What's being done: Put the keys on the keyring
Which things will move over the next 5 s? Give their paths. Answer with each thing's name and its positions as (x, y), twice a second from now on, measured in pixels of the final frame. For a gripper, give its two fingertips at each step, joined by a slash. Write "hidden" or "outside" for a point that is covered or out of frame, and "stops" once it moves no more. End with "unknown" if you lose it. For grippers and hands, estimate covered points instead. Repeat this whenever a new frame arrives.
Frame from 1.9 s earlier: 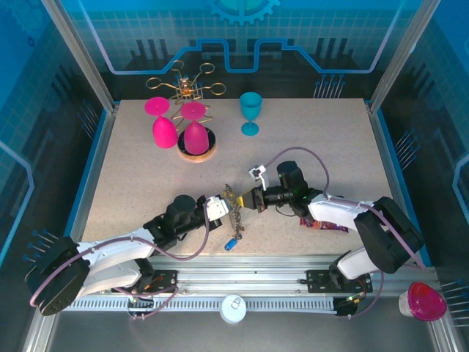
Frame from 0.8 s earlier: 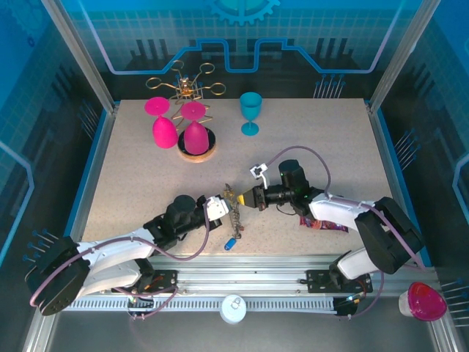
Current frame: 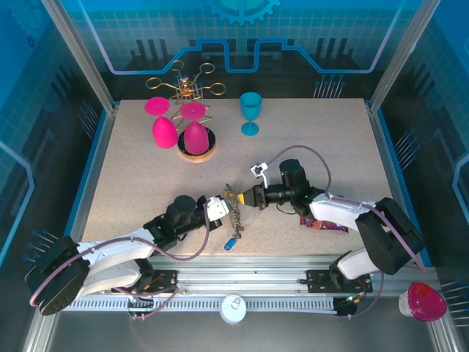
key with black tag: (237, 205) (237, 206) (237, 206) (236, 205) (235, 205) (250, 212) (262, 218) stops
robot's right gripper: (238, 198)/(238, 197) (238, 199)/(238, 199) (238, 200)/(238, 200) (237, 199)/(237, 199) (236, 198)/(236, 198) (259, 206)/(259, 205) (262, 210)/(266, 209) (261, 214)/(266, 212) (260, 212)/(263, 211) (261, 211)/(261, 211) (258, 213)/(259, 212)

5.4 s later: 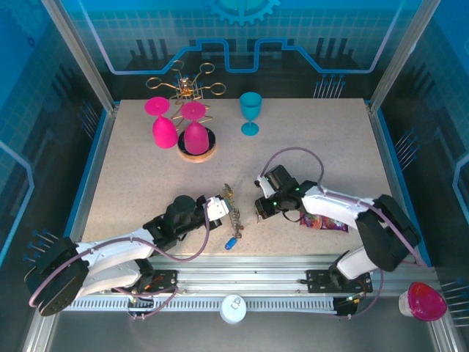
key with black tag: (259, 215) (261, 218) (263, 219) (264, 221) (265, 221) (257, 218) (247, 215) (239, 212) (237, 210) (236, 208) (243, 207)
robot's right gripper: (259, 209)/(259, 209) (260, 209)/(260, 208) (262, 213)/(262, 212) (260, 214)/(263, 212) (261, 213)/(261, 213) (257, 208)/(258, 208) (247, 209)/(247, 208) (239, 207)/(239, 206) (238, 204)/(238, 204) (237, 202)/(238, 202) (247, 202)/(247, 202)

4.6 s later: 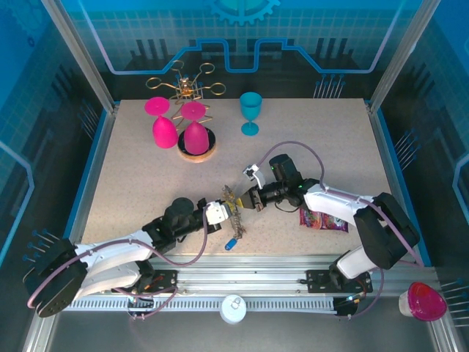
key with black tag: (236, 208) (244, 207) (248, 211) (248, 211) (248, 211) (248, 211) (248, 211) hidden hidden hidden (251, 209)
robot's right gripper: (237, 202)/(238, 202) (246, 202)/(246, 202) (253, 208)/(260, 203) (243, 205)/(245, 197) (238, 207)/(238, 207) (238, 205)/(238, 204) (238, 211)/(238, 202) (240, 208)/(240, 201) (237, 206)/(237, 205) (236, 207)/(236, 206) (259, 188)/(262, 186)

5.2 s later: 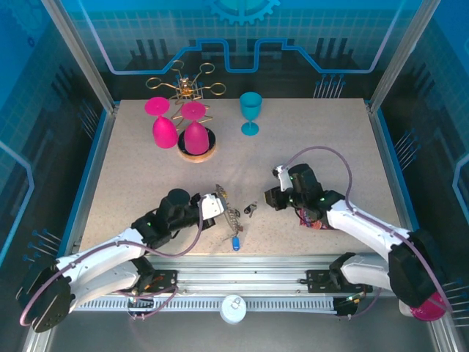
key with black tag: (251, 209) (251, 209) (251, 209) (251, 209) (251, 209) (251, 209) (241, 208) (255, 211) (259, 213) stops
robot's right gripper: (266, 195)/(270, 194) (253, 202)/(263, 202) (255, 199)/(263, 202) (255, 200)/(260, 202) (255, 203)/(259, 204) (255, 202)/(256, 202) (246, 199)/(246, 199) (251, 200)/(251, 200) (255, 207)/(255, 207) stops

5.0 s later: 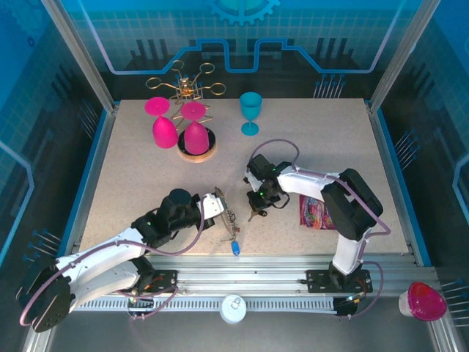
key with black tag: (257, 214) (255, 211) (261, 218) (262, 219) (264, 220) (264, 219) (263, 219) (264, 220) (257, 215) (243, 208) (236, 210)
robot's right gripper: (255, 208)/(255, 208) (254, 203)/(255, 202) (258, 211)/(258, 211) (260, 214)/(262, 213) (260, 214)/(263, 213) (261, 214)/(262, 213) (261, 212)/(261, 211) (261, 215)/(262, 214) (252, 204)/(253, 203) (243, 202)/(243, 201) (236, 205)/(236, 204)

